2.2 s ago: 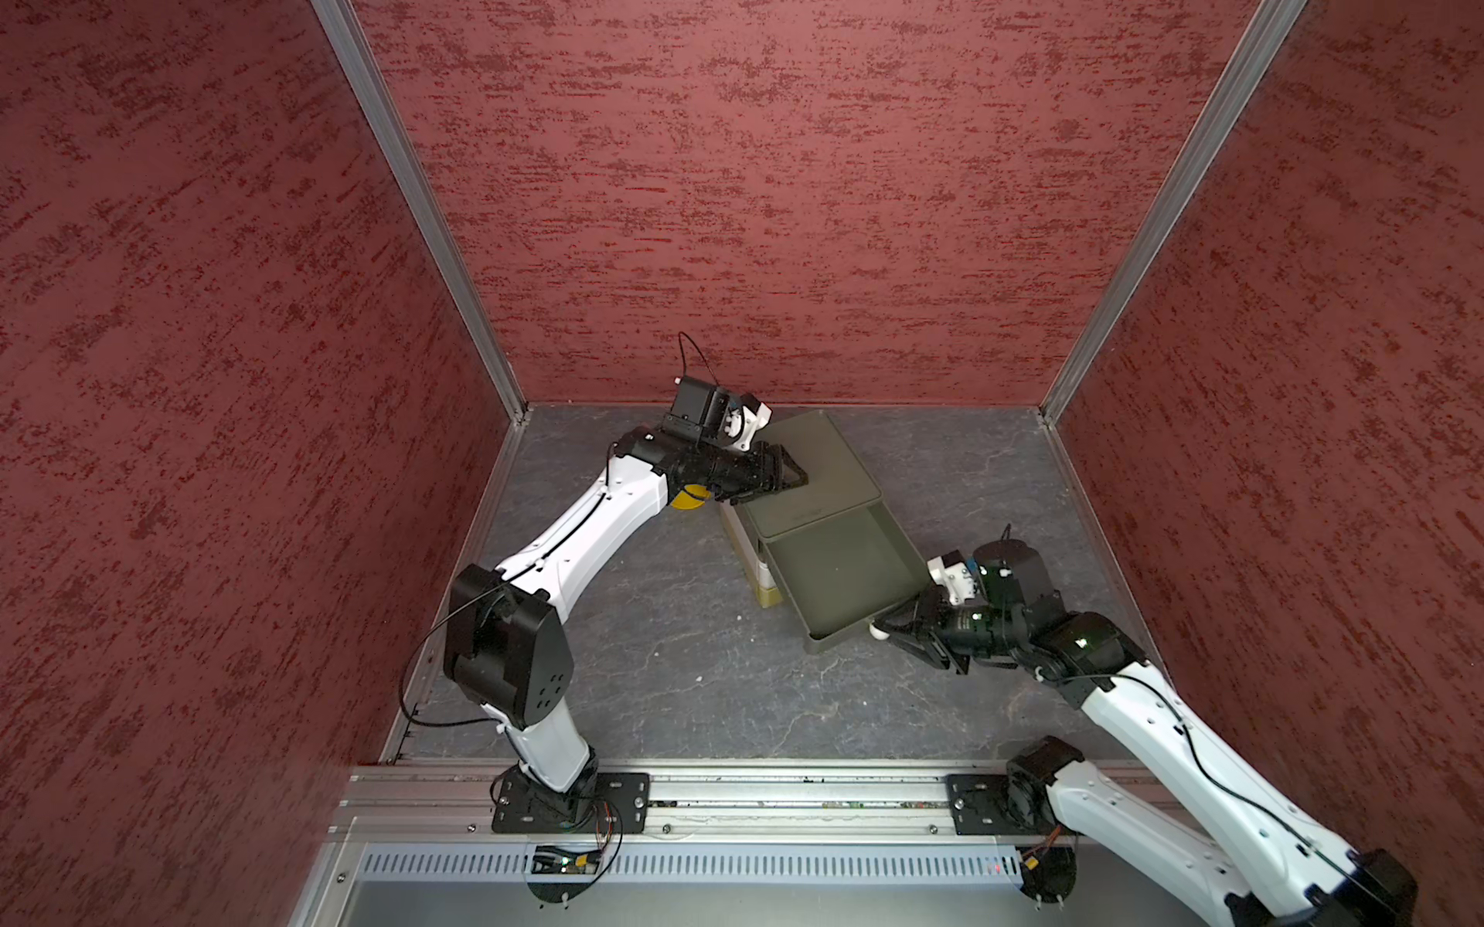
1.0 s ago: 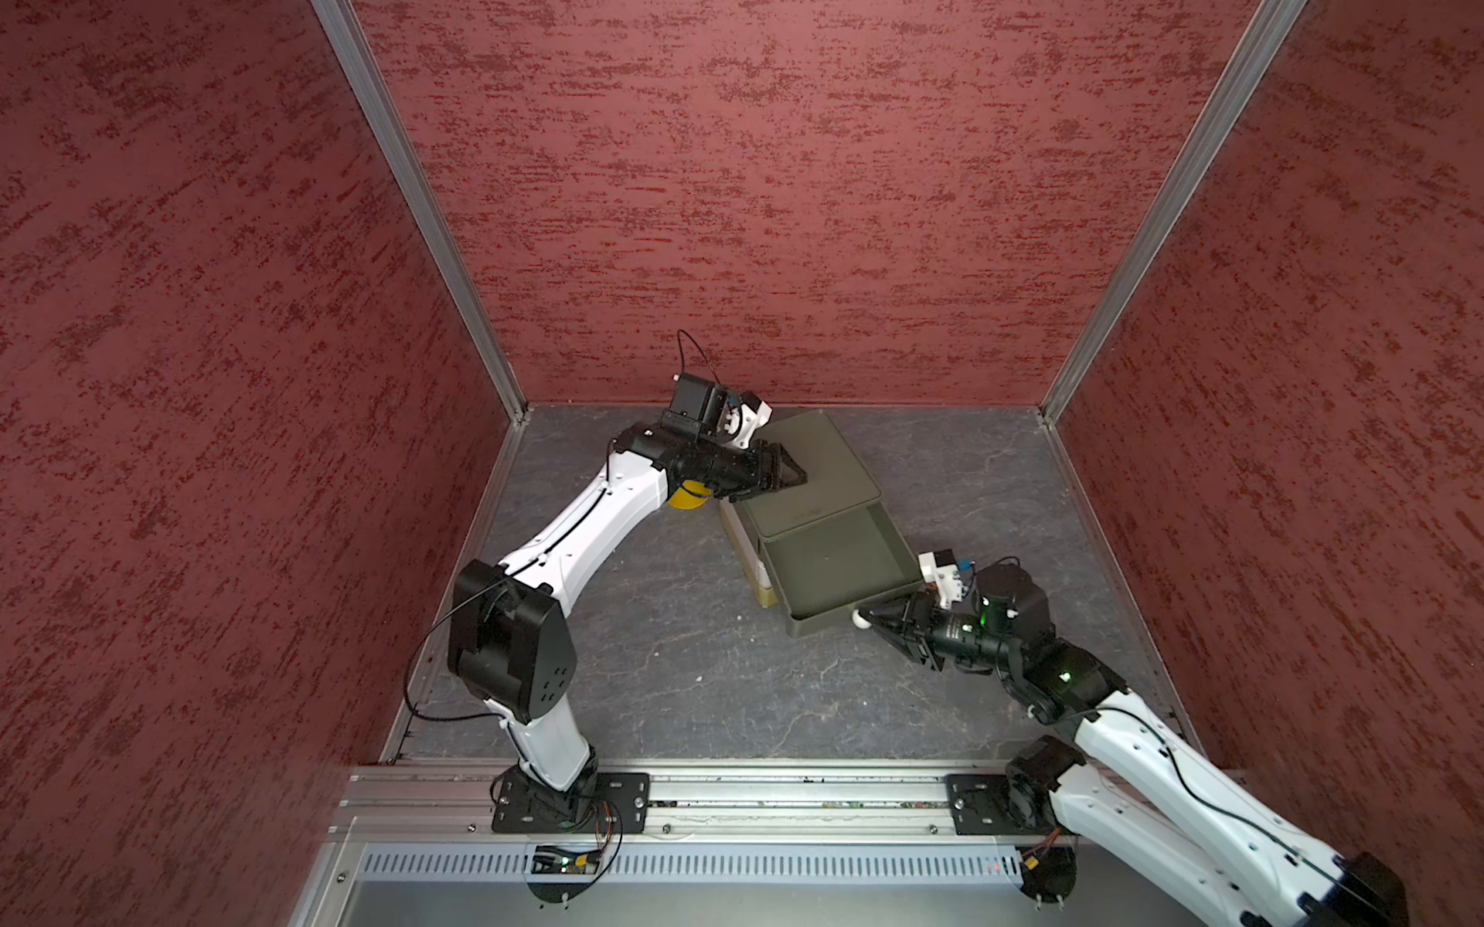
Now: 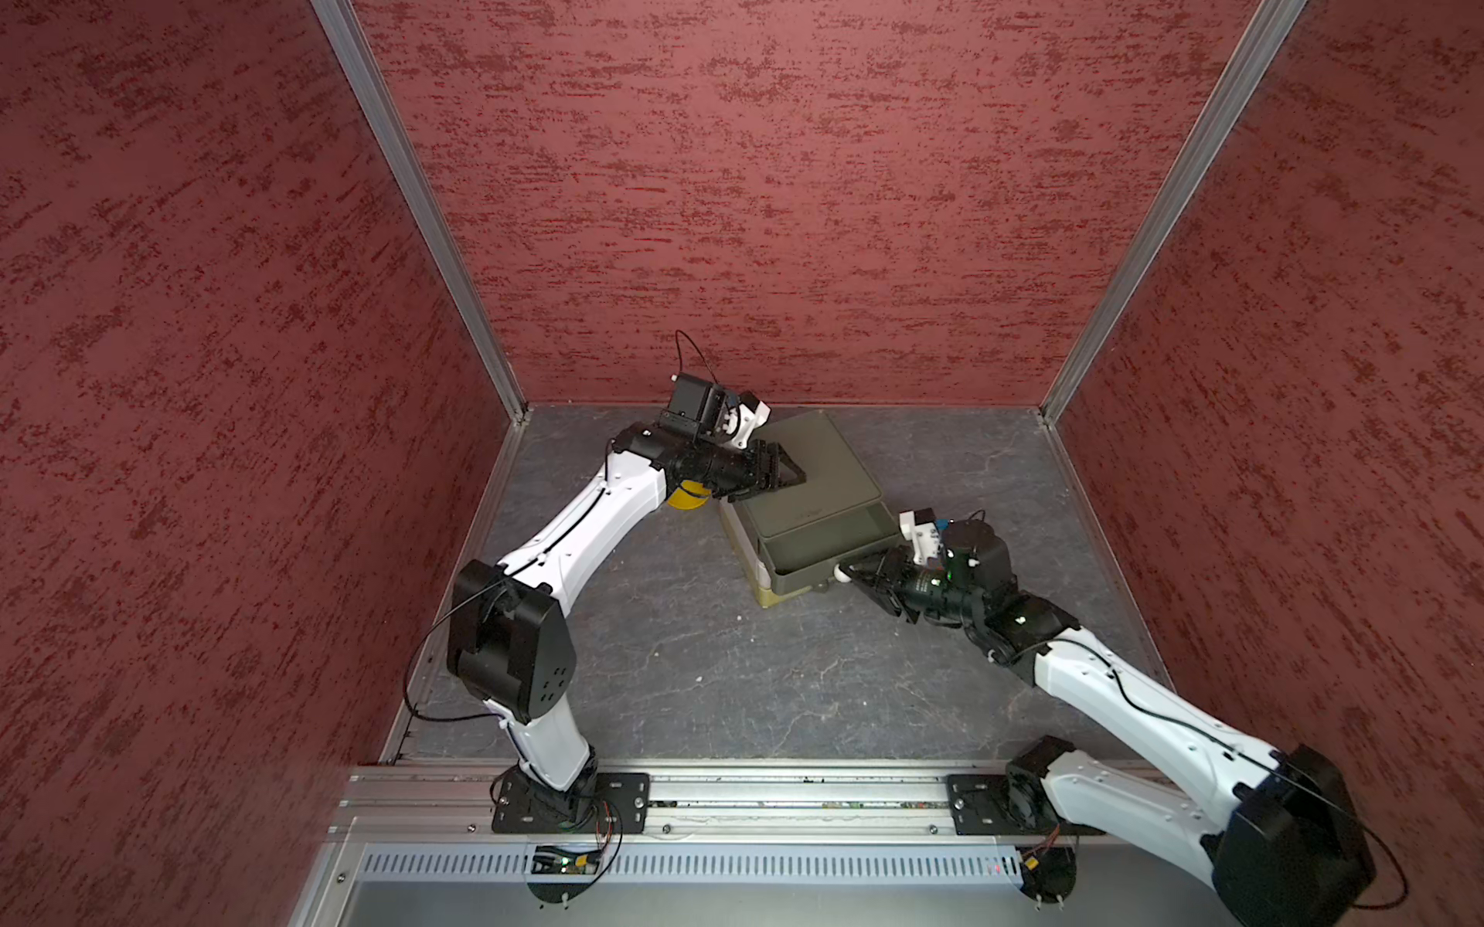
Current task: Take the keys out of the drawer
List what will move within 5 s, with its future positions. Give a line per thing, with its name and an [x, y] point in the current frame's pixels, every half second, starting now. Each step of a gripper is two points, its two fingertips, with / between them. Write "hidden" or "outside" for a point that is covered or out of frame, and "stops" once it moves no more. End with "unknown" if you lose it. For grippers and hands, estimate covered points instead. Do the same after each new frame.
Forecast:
olive green drawer with white knob: [819, 524] [811, 507] [807, 499] stops
robot's right gripper: [843, 565]/[850, 574] [839, 546]/[846, 555] [834, 537]/[841, 547] [831, 530]/[839, 541] [829, 527]/[840, 541] [843, 521]/[856, 539] [851, 570]/[865, 589] [830, 563]/[843, 582] [822, 554]/[832, 570] [820, 552]/[828, 567] [818, 551]/[821, 560]

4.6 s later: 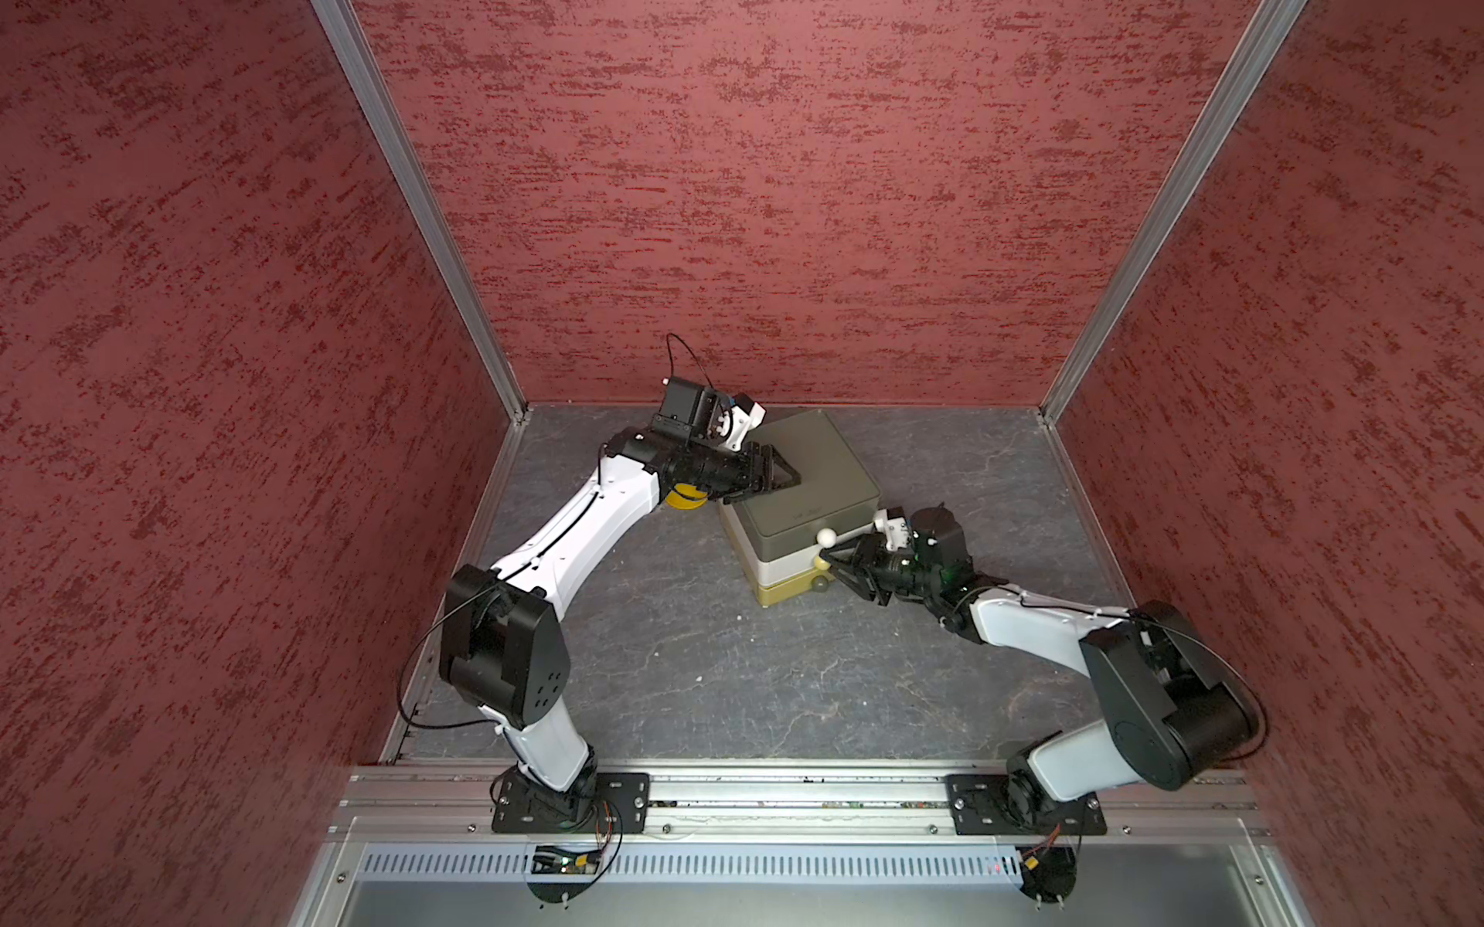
white drawer with yellow knob: [802, 526] [800, 524] [806, 533] [809, 540] [809, 539] [808, 537] [807, 535] [813, 546] [826, 568] [837, 586] [842, 593]
robot's right gripper: [820, 552]/[827, 566] [818, 552]/[822, 561] [828, 568]/[832, 577] [846, 591]/[850, 597] [832, 586]/[840, 599] [825, 576]/[833, 589] [821, 570]/[827, 579] [829, 581]/[835, 590] [852, 612]/[857, 620] [866, 631]/[871, 639] [875, 638]/[880, 646]

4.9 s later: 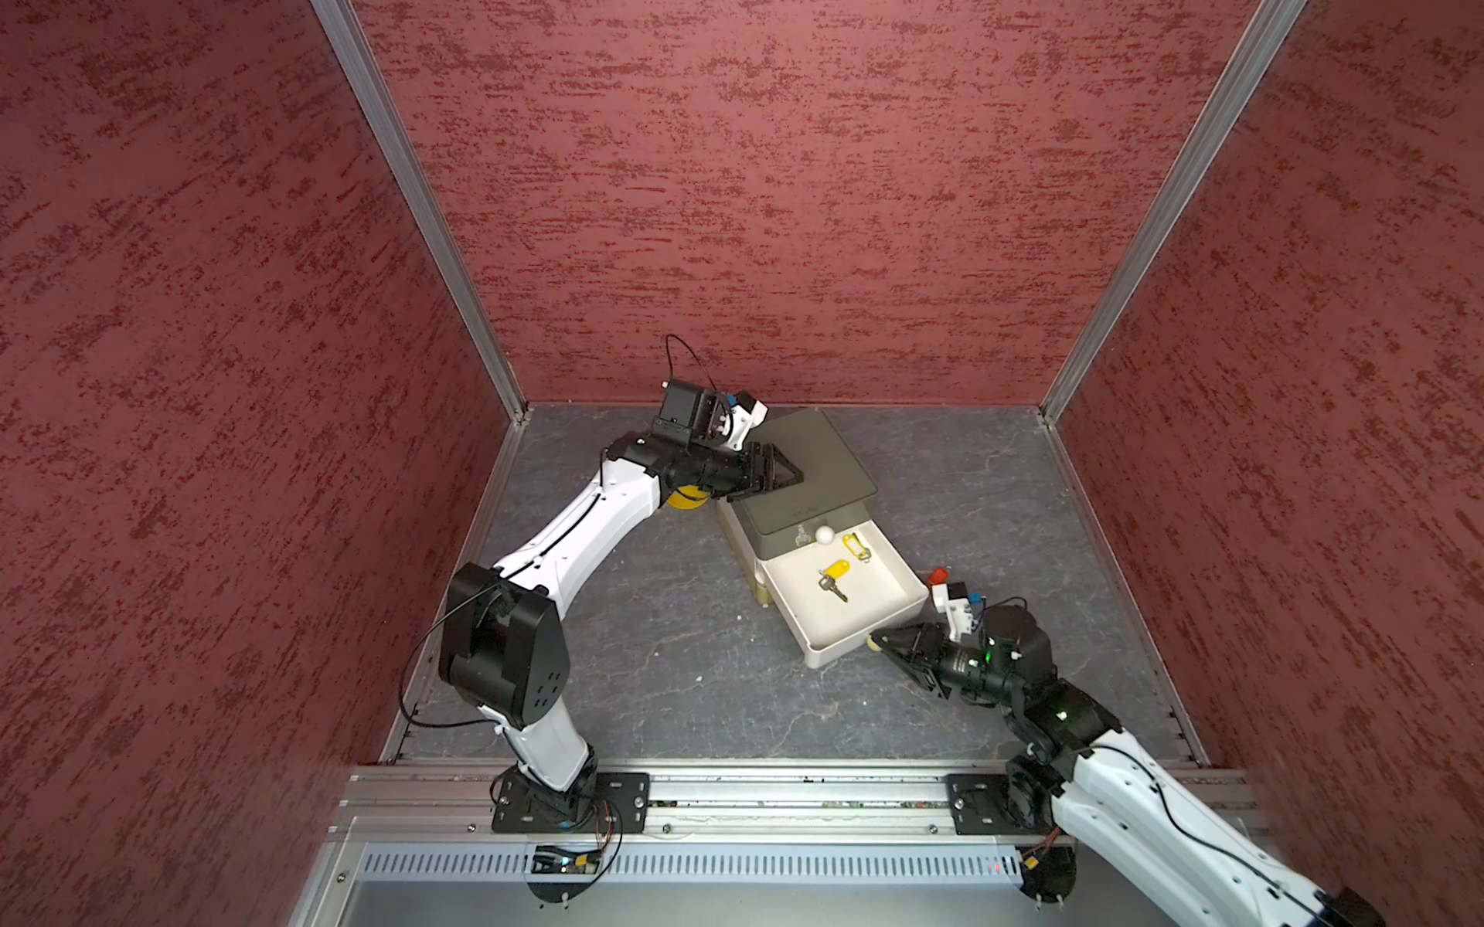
robot's right gripper: [873, 639]/[878, 648] [876, 648]/[881, 655] [881, 658]/[893, 673] [886, 624]/[903, 636] [849, 588]/[871, 590] [828, 574]/[846, 569] [823, 575]/[841, 571] [827, 577]/[846, 582] [837, 563]/[853, 583] [846, 557]/[859, 589] [848, 559]/[856, 590]

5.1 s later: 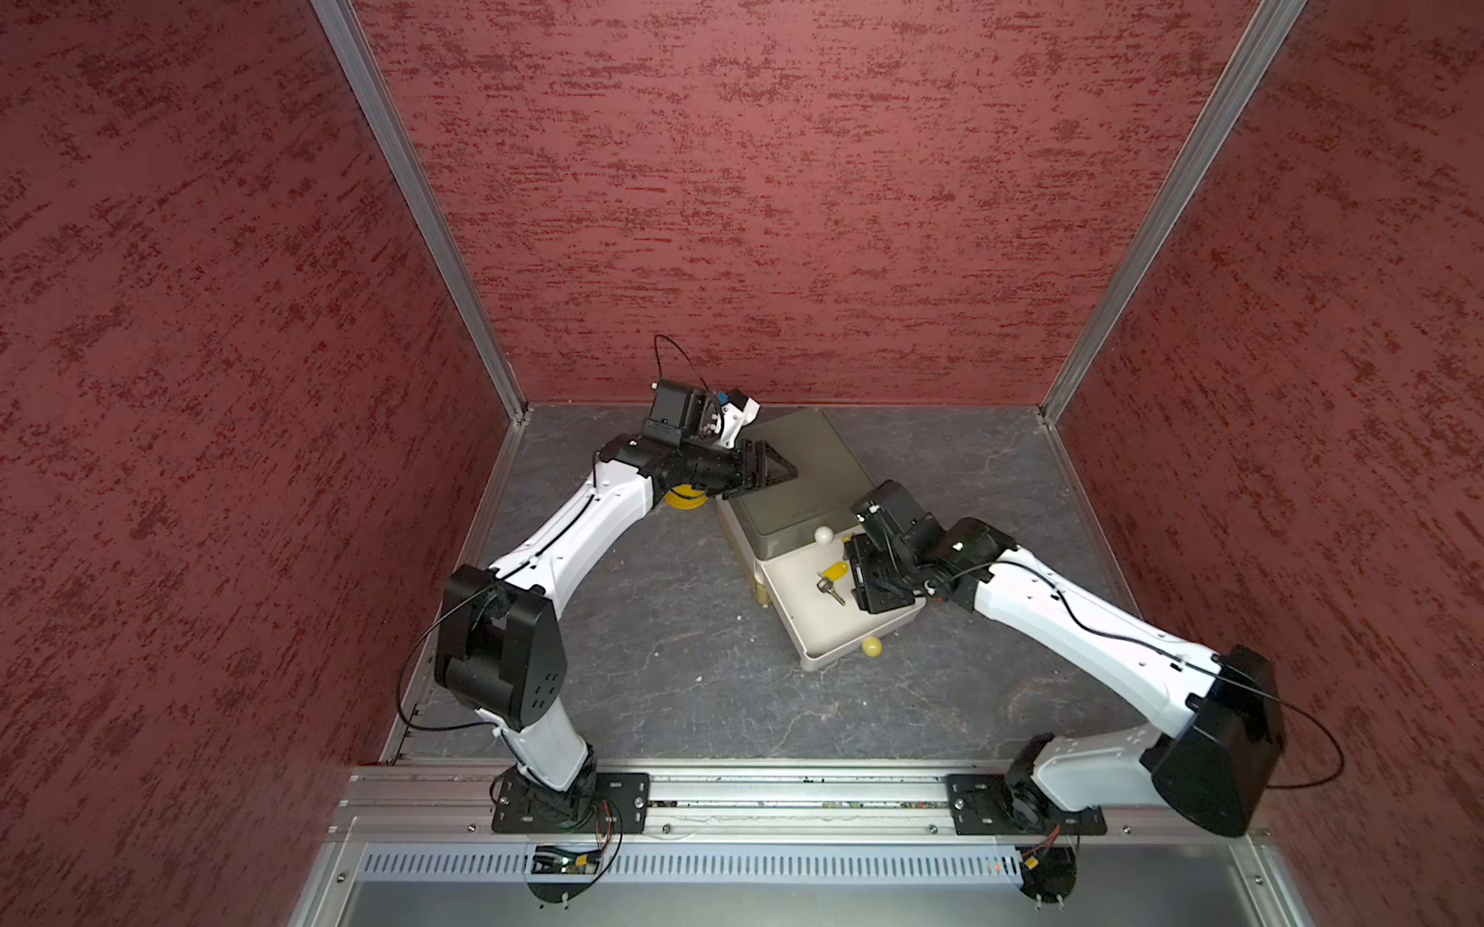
robot's right gripper: [846, 560]/[854, 590] [825, 563]/[832, 592] [815, 565]/[821, 590] [817, 570]/[823, 592] [819, 575]/[823, 592] [824, 581]/[825, 588] [838, 584]/[838, 585] stops

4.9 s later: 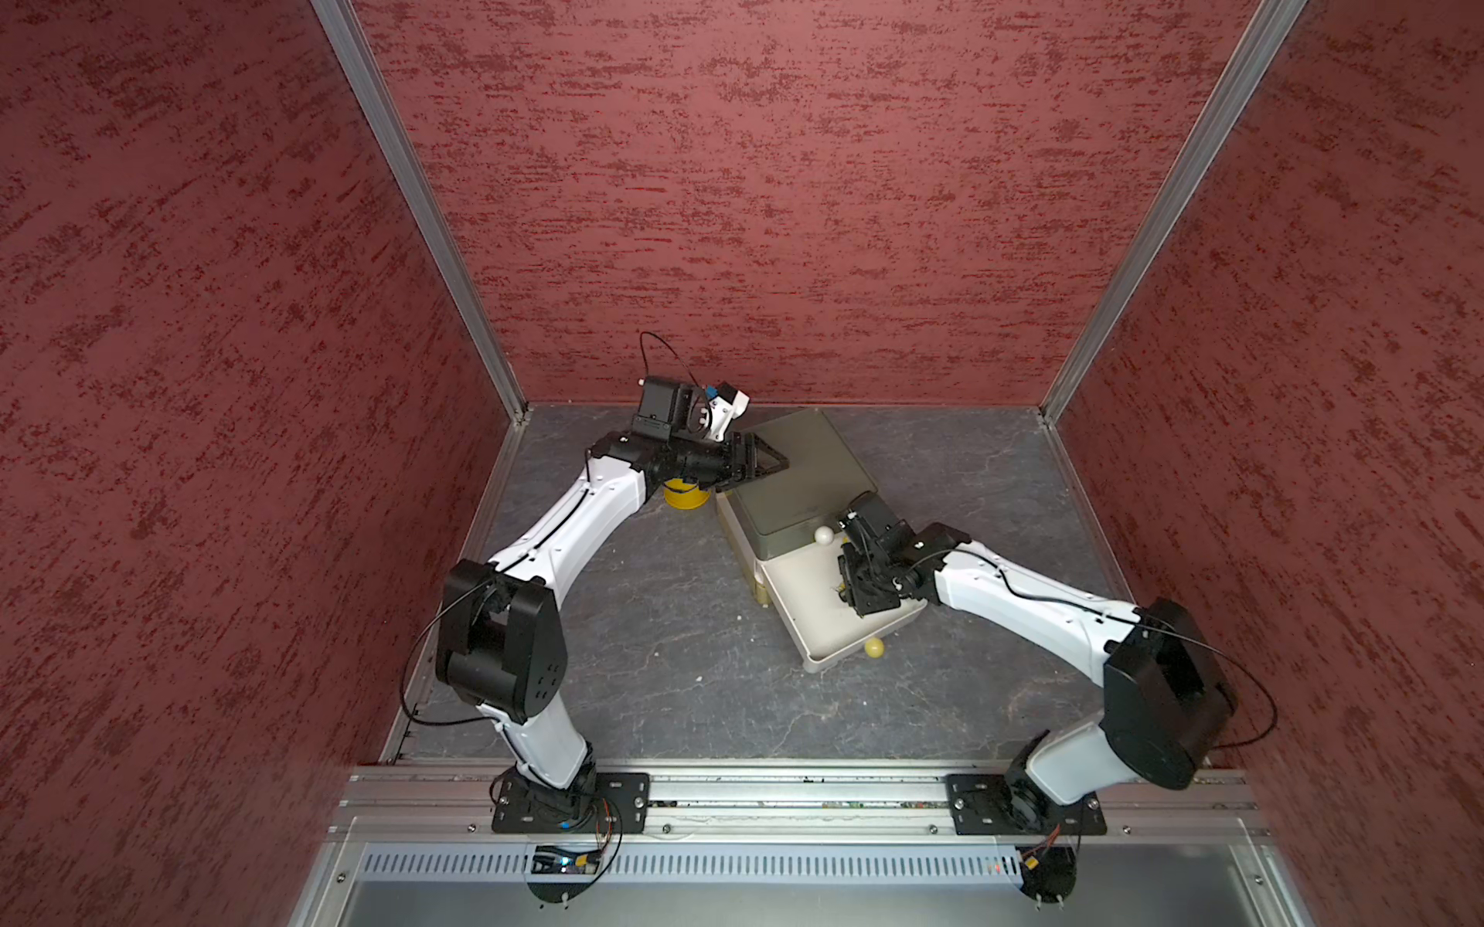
key with yellow tag: [849, 593] [849, 591] [850, 591] [849, 589] [846, 591] [842, 582] [903, 585] [950, 613] [956, 653] stops
robot's right gripper: [844, 575]/[848, 592] [848, 584]/[848, 585] [853, 589]/[853, 589] [839, 577]/[845, 594] [841, 585]/[842, 585] [846, 575]/[846, 575] [895, 570]/[895, 570] [972, 610]/[972, 610] [967, 642]/[967, 643] [962, 637]/[962, 638] [957, 629]/[964, 642]

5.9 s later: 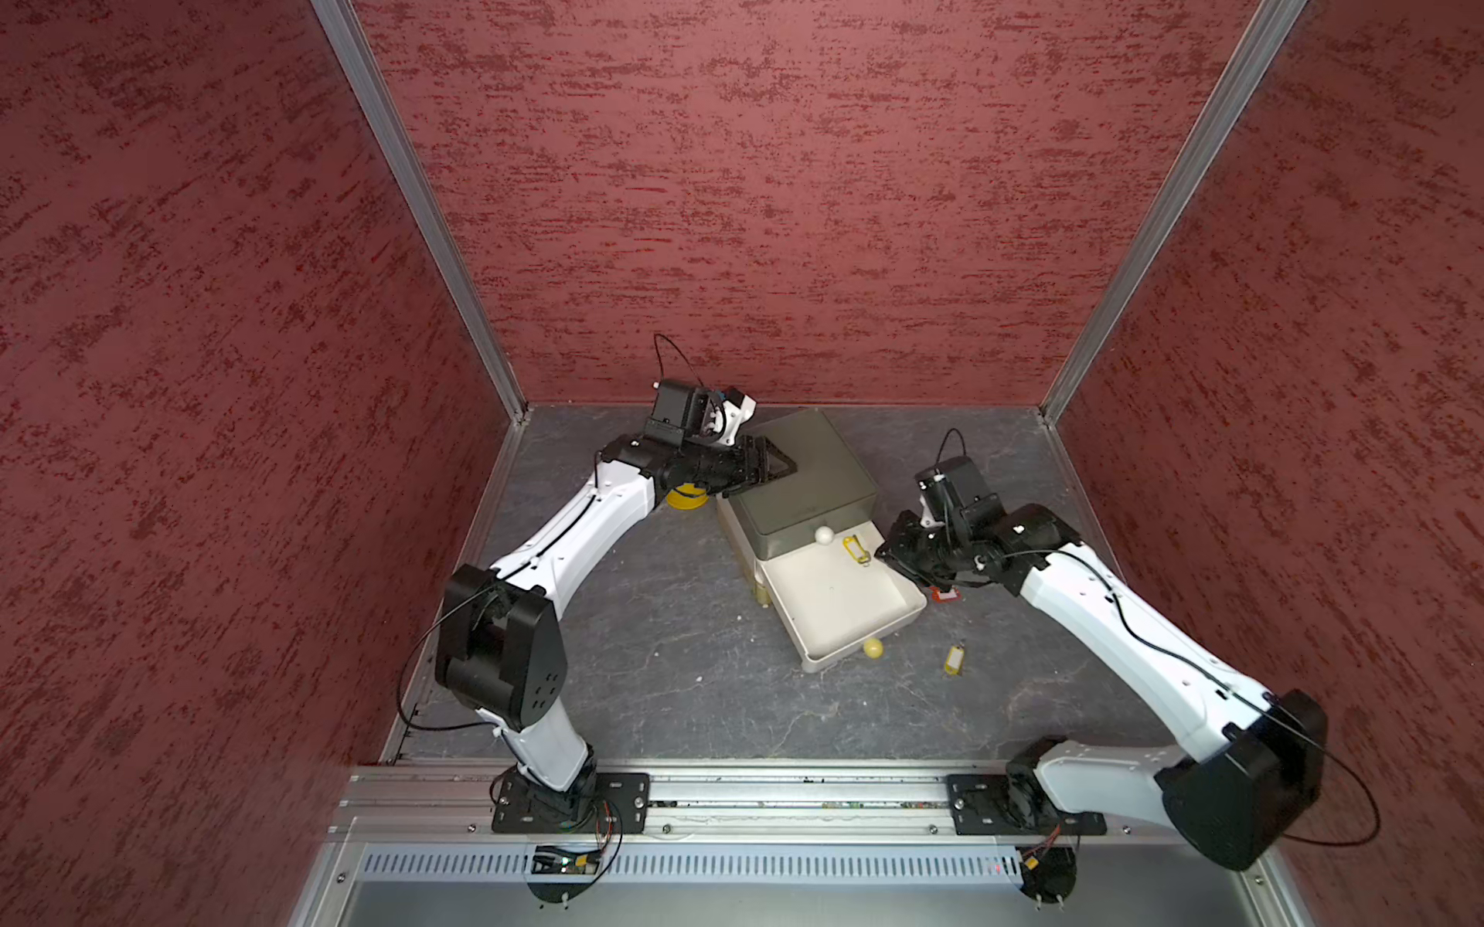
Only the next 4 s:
key with yellow tag: [856, 547] [856, 547] [856, 547] [856, 547] [856, 547] [857, 552] [856, 572] [852, 588] [851, 593]
robot's right gripper: [879, 552]/[890, 560] [858, 559]/[872, 568] [862, 561]/[875, 571] [862, 553]/[863, 553] [860, 555]/[861, 555] [865, 563]/[866, 564] [867, 585]/[867, 586] [860, 600]/[860, 600] [852, 583]/[866, 592]

